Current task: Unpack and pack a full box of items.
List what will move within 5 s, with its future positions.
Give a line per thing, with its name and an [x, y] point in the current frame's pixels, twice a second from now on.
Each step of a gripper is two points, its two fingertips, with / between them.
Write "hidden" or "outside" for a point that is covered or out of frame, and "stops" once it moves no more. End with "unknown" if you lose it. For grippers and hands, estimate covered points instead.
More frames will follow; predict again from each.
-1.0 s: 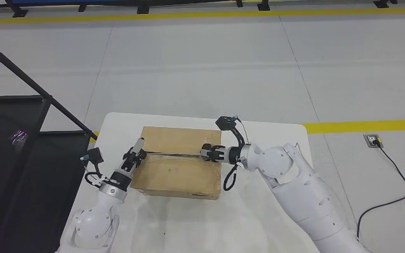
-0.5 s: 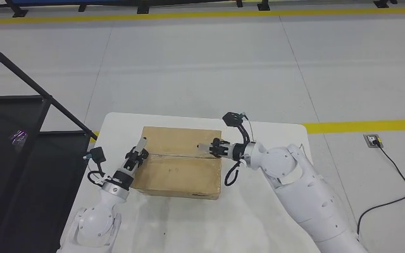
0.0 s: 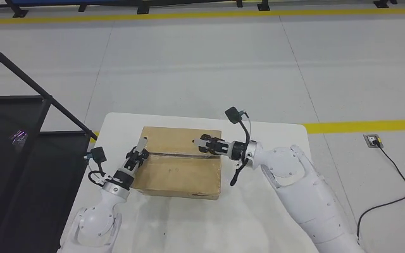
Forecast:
robot's left gripper: [142, 149]/[145, 138] [142, 149]/[145, 138] [118, 148]/[116, 134] [122, 156]/[123, 141] [132, 160]/[131, 145] [138, 164]/[135, 150] [115, 168]/[107, 152] [107, 170]/[96, 154] [108, 169]/[97, 153] [109, 168]/[98, 152] [112, 166]/[103, 149]
robot's right gripper: [193, 141]/[200, 142] [190, 149]/[194, 150] [188, 152]/[190, 152] [185, 151]/[185, 151] [179, 153]/[179, 153] [168, 156]/[168, 156] [156, 157]/[156, 157] [146, 160]/[146, 161] [145, 160]/[146, 160] [157, 159]/[157, 159] [167, 159]/[167, 159]

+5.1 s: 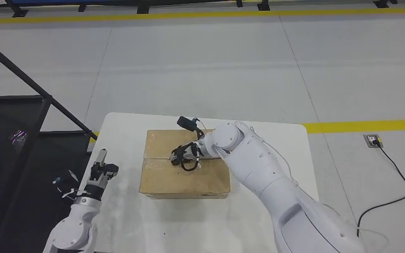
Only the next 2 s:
brown cardboard box: [185, 164] [185, 164] [186, 164] [193, 164] [195, 164]
clear packing tape strip: [184, 160] [184, 160] [186, 160] [191, 161] [193, 161]
robot's right gripper: [170, 159]/[170, 159] [182, 157]/[182, 157] [192, 158]/[192, 158] [211, 156]/[211, 156] [221, 154]/[221, 154]

